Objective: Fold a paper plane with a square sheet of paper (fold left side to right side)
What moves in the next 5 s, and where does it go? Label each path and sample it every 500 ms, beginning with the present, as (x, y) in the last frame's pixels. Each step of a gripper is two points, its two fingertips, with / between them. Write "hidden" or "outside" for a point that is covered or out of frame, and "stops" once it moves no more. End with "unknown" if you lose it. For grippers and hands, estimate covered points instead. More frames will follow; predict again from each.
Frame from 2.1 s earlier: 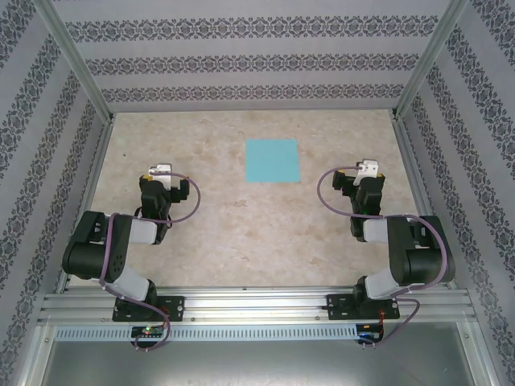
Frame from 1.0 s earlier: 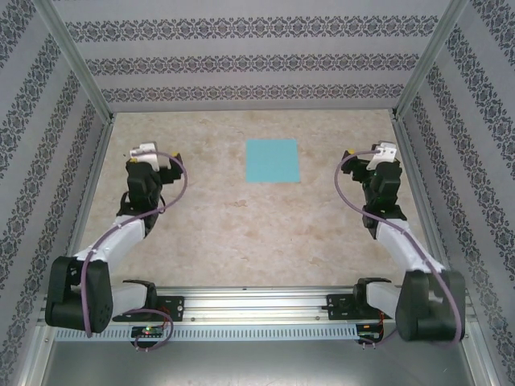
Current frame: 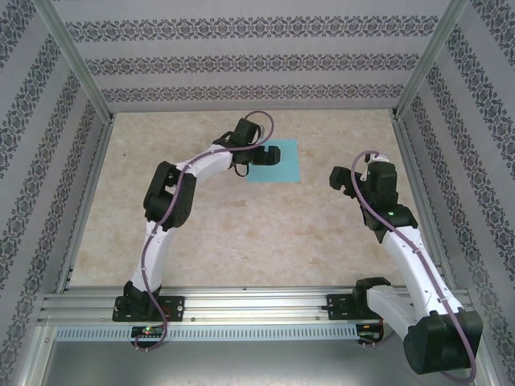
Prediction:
light blue paper sheet: (272, 160) (272, 162) (259, 180) (249, 191) (249, 191) (249, 191) (249, 191) (246, 191) (245, 190) (272, 170) (279, 143)
robot's left gripper: (252, 158)/(275, 157) (254, 167)/(278, 167) (244, 193)/(268, 195) (235, 203)/(259, 205) (222, 194)/(246, 188) (225, 206)/(244, 200) (225, 206)/(242, 200) (225, 206)/(241, 200) (226, 206)/(243, 200) (223, 182)/(243, 175) (243, 155)/(255, 145)
robot's right gripper: (337, 171)/(364, 180) (335, 174)/(363, 183) (333, 175)/(360, 184) (317, 175)/(343, 182) (273, 174)/(297, 179) (255, 178)/(280, 180) (250, 184)/(273, 185) (248, 188)/(264, 190) (254, 190)/(258, 191) (279, 172)/(281, 174) (290, 147)/(291, 149)

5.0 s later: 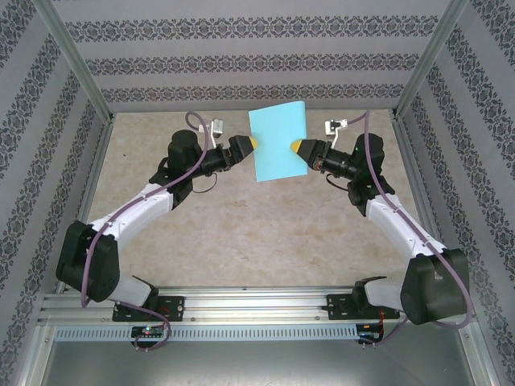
light blue paper sheet: (279, 142) (277, 163) (274, 185) (268, 199) (262, 206) (270, 204) (282, 202) (281, 202) (279, 204) (276, 208) (276, 208)
robot's left gripper: (245, 154)/(256, 144) (262, 144)/(264, 142) (258, 171)/(259, 171) (242, 202)/(243, 202) (241, 202)/(249, 199) (257, 196)/(270, 191) (262, 197)/(275, 192) stops
robot's right gripper: (290, 147)/(291, 148) (290, 146)/(291, 148) (303, 163)/(313, 172) (291, 187)/(300, 194) (278, 203)/(285, 209) (278, 203)/(285, 209) (288, 188)/(296, 197) (287, 196)/(295, 204) (280, 208)/(289, 215) (280, 210)/(289, 217) (291, 198)/(299, 207)

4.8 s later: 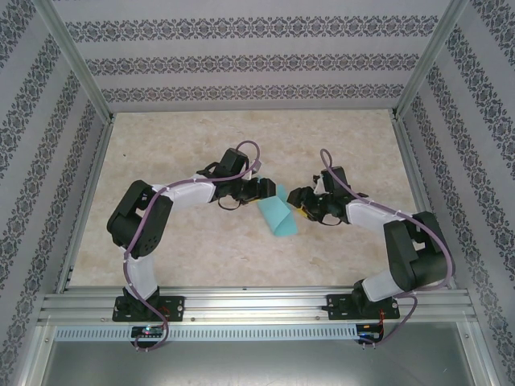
robot's left gripper: (261, 198)/(275, 194) (260, 199)/(274, 195) (260, 200)/(274, 196) (260, 201)/(274, 196) (254, 193)/(270, 188) (256, 215)/(268, 210) (264, 208)/(272, 205) (265, 202)/(274, 200) (261, 207)/(275, 203) stops
robot's right gripper: (287, 201)/(296, 209) (285, 197)/(291, 205) (279, 198)/(283, 205) (275, 206)/(277, 210) (284, 215)/(285, 215) (288, 219)/(289, 220) (289, 222)/(290, 223) (289, 222)/(290, 223) (289, 222)/(290, 223) (288, 220)/(291, 224) (299, 209)/(307, 216)

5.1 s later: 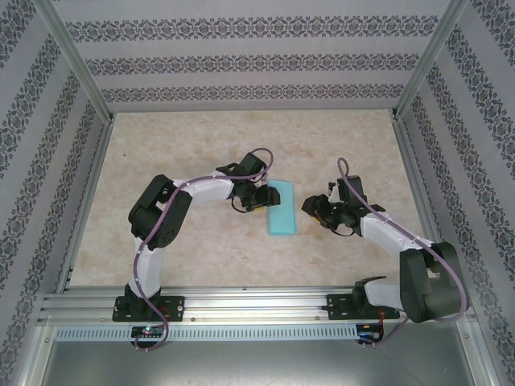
robot's right gripper: (302, 208)/(309, 215) (305, 211)/(313, 217) (305, 211)/(313, 217) (304, 210)/(311, 216) (304, 211)/(311, 217) (302, 211)/(309, 217) (297, 215)/(303, 220) (295, 215)/(300, 219) (290, 217)/(293, 219) (289, 220)/(292, 223) (289, 221)/(292, 224)

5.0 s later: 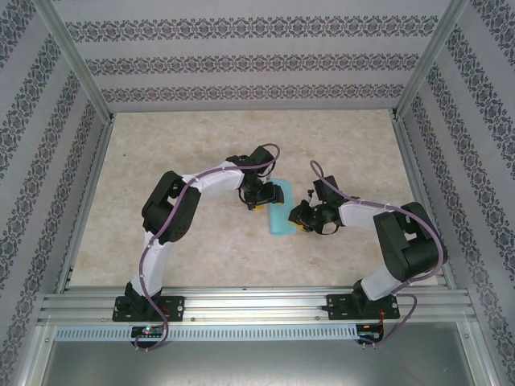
robot's left gripper: (263, 209)/(278, 204) (257, 204)/(274, 201) (278, 199)/(286, 196) (274, 206)/(281, 203) (271, 207)/(278, 205) (271, 207)/(279, 205) (271, 207)/(279, 205) (268, 211)/(277, 211) (271, 220)/(279, 220) (275, 228)/(284, 230) (271, 216)/(281, 216)
robot's right gripper: (289, 221)/(292, 224) (288, 221)/(292, 224) (288, 221)/(292, 224) (288, 221)/(292, 224) (288, 221)/(291, 223) (289, 198)/(292, 200) (281, 187)/(283, 188) (280, 190)/(282, 191) stops

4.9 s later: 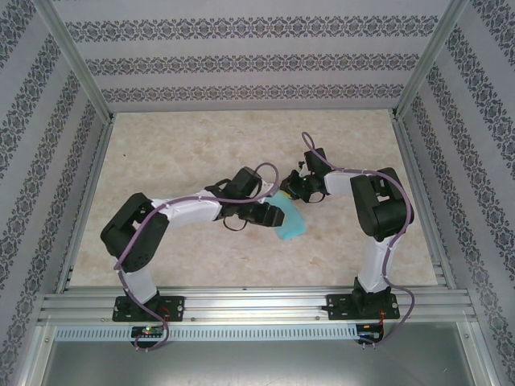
robot's left gripper: (273, 221)/(283, 222) (273, 218)/(283, 218) (272, 219)/(282, 219) (272, 219)/(282, 219) (272, 219)/(282, 219) (271, 218)/(281, 218) (270, 216)/(280, 215) (269, 205)/(280, 203) (262, 196)/(273, 195) (263, 196)/(272, 195) (272, 197)/(281, 196)
robot's right gripper: (280, 191)/(281, 192) (280, 191)/(281, 192) (279, 189)/(281, 191) (294, 177)/(296, 179) (288, 212)/(289, 213) (292, 223)/(293, 224) stops

